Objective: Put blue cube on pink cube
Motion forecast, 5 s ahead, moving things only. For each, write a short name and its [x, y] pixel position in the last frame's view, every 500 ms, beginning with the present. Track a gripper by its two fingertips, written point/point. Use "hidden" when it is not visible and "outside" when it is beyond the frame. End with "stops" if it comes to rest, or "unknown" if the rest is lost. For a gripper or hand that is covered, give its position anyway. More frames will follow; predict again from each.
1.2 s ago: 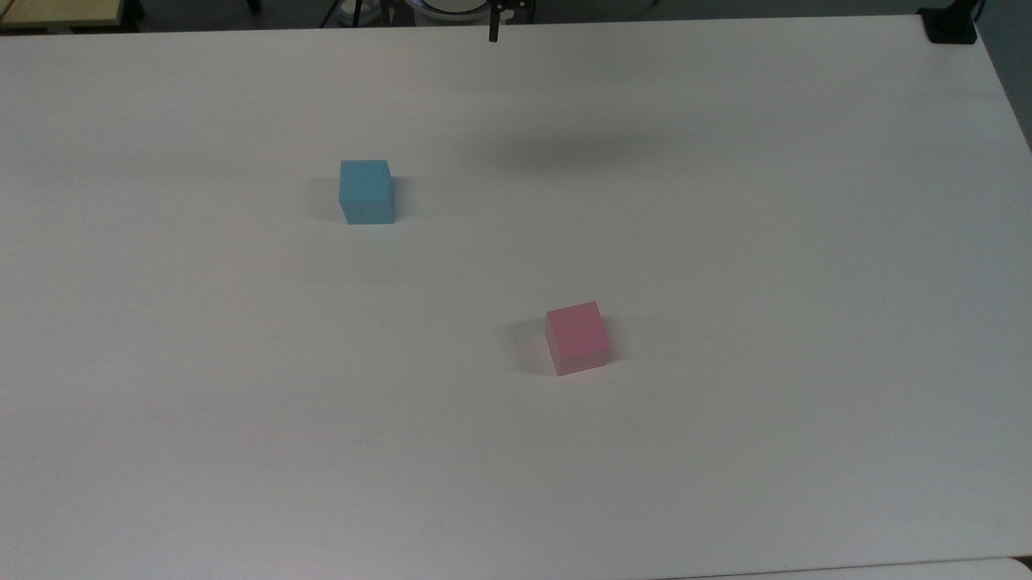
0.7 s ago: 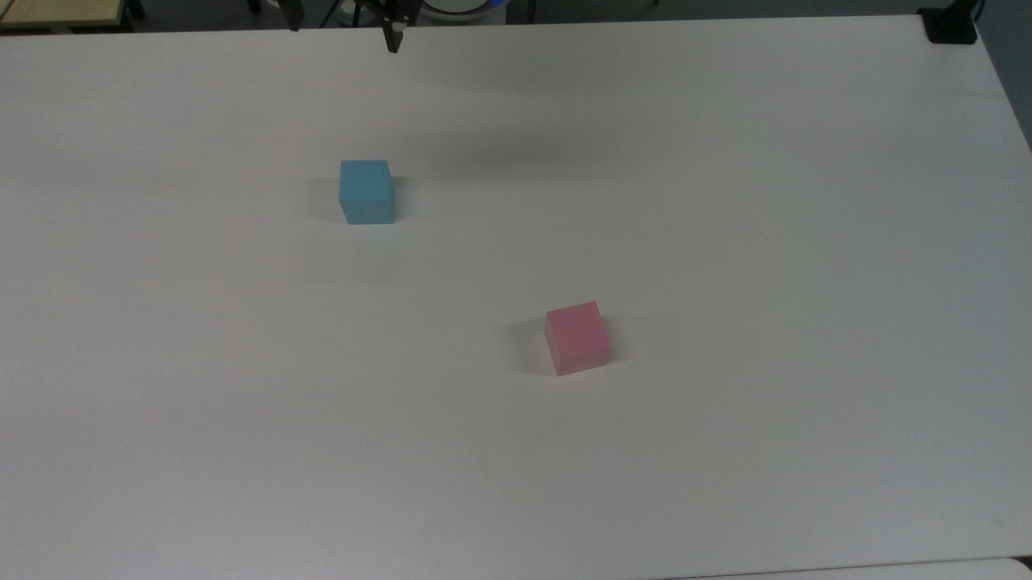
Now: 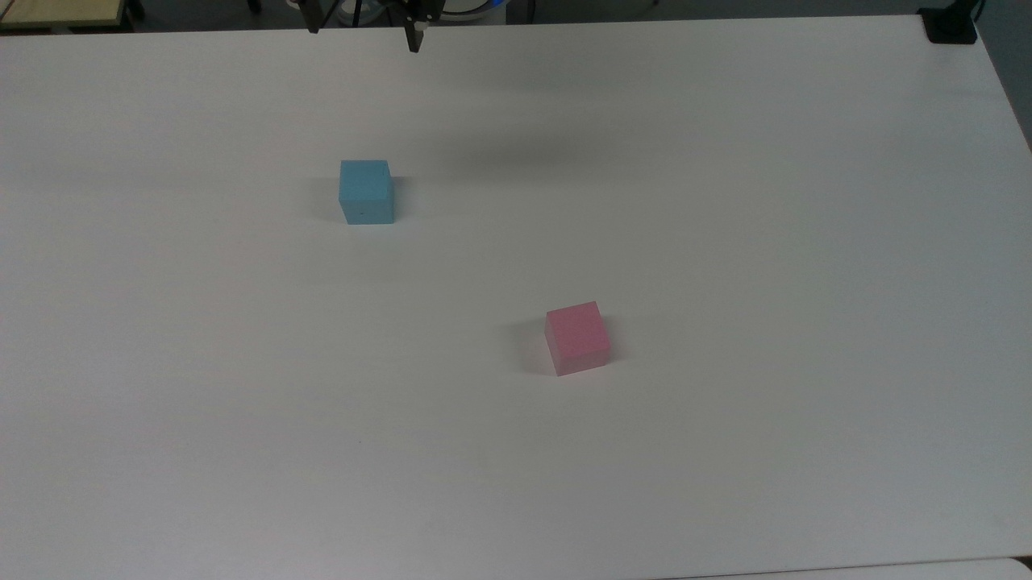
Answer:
blue cube: [368, 192] [368, 192] [368, 192] [368, 192] [368, 192] [368, 192] [368, 192] [368, 192] [368, 192] [369, 192] [370, 168]
robot gripper: [314, 31]/[414, 50] [319, 31]/[419, 49] [322, 29]/[423, 44] [328, 32]/[429, 42] [343, 52]/[443, 51] [344, 81]/[440, 66] [322, 123]/[410, 104] [314, 155]/[396, 146] [325, 168]/[402, 161] [337, 185]/[399, 180] [343, 167]/[398, 165]

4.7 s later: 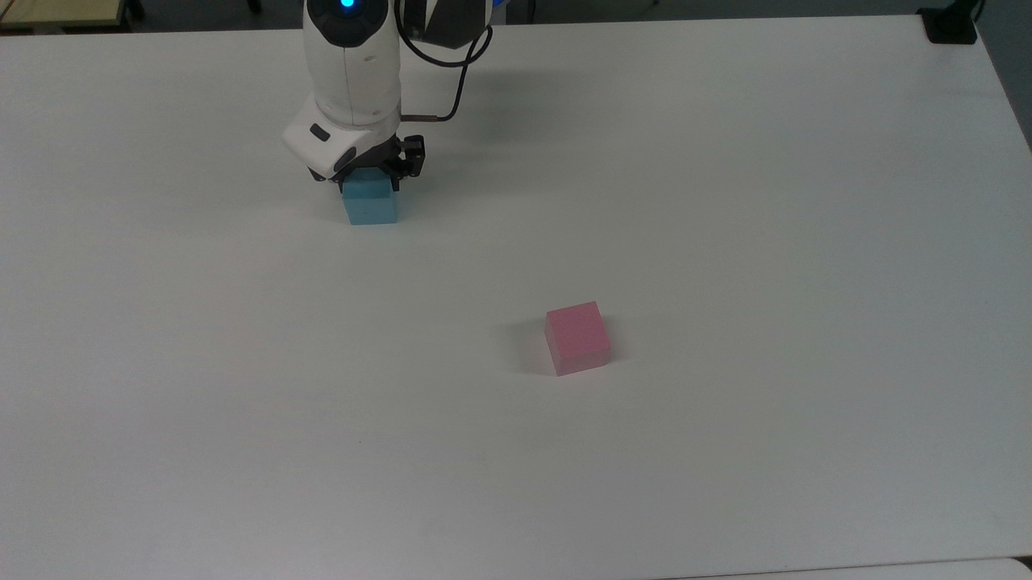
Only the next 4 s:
blue cube: [369, 192] [370, 157] [402, 135] [480, 217] [556, 264] [592, 302] [596, 309] [594, 319] [593, 319]
robot gripper: [342, 192]/[397, 188] [343, 155]/[399, 153] [373, 133]/[432, 133] [451, 212]/[510, 214] [527, 260]/[586, 260] [562, 299]/[620, 297] [567, 304]/[625, 303] [550, 303]/[633, 303] [537, 251]/[629, 254]

